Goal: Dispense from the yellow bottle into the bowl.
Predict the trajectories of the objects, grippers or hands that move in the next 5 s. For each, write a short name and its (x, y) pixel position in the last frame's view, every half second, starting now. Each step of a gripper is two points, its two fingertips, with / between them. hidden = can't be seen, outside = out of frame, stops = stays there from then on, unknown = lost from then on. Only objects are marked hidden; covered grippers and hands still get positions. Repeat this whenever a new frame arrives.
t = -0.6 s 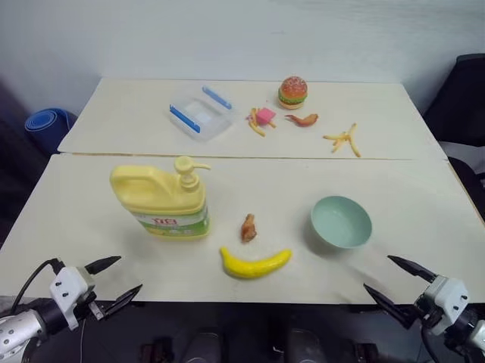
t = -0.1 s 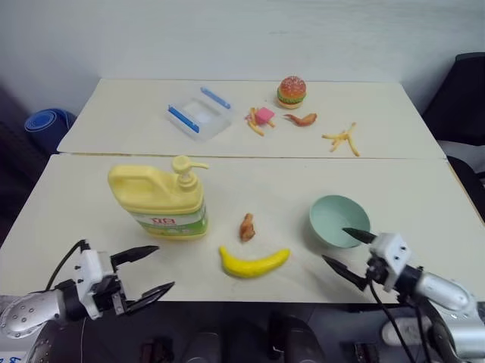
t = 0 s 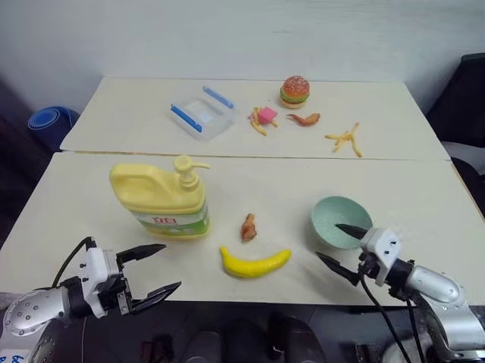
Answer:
yellow banana: (255, 265) (252, 261) (249, 256) (247, 252) (246, 253) (399, 180) (403, 203) (399, 213) (399, 213) (399, 215) (389, 216)
toy chicken drumstick: (247, 228) (247, 228) (247, 228) (247, 228) (247, 228) (247, 228) (247, 228) (247, 226) (246, 216) (318, 179) hidden
left gripper: (167, 246)/(182, 282) (163, 249)/(178, 285) (159, 253)/(174, 287) (156, 256)/(171, 290) (158, 258)/(172, 292) (194, 238)/(209, 278) (177, 237)/(195, 272) (156, 239)/(176, 269) (164, 237)/(184, 269) (187, 231)/(206, 267) (194, 226)/(210, 263)
right gripper: (335, 225)/(316, 252) (304, 232)/(291, 260) (272, 239)/(265, 267) (247, 246)/(244, 273) (246, 250)/(241, 268) (396, 181)/(384, 189) (347, 195)/(336, 210) (284, 195)/(274, 217) (257, 200)/(249, 217) (313, 174)/(305, 186) (379, 193)/(366, 209)

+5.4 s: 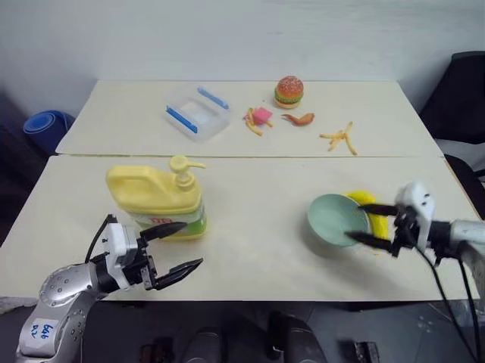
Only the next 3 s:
green bowl: (339, 222) (327, 213) (292, 189) (253, 182) (232, 178) (248, 181) (269, 193)
left gripper: (187, 224)/(204, 259) (178, 224)/(196, 258) (113, 172)/(136, 201) (161, 153)/(171, 166) (189, 140)/(190, 144) (173, 137)/(175, 141) (150, 158)/(152, 162)
right gripper: (357, 207)/(344, 233) (307, 226)/(300, 238) (286, 209)/(282, 218) (254, 203)/(251, 214) (236, 199)/(234, 211) (249, 202)/(245, 212) (266, 211)/(262, 219)

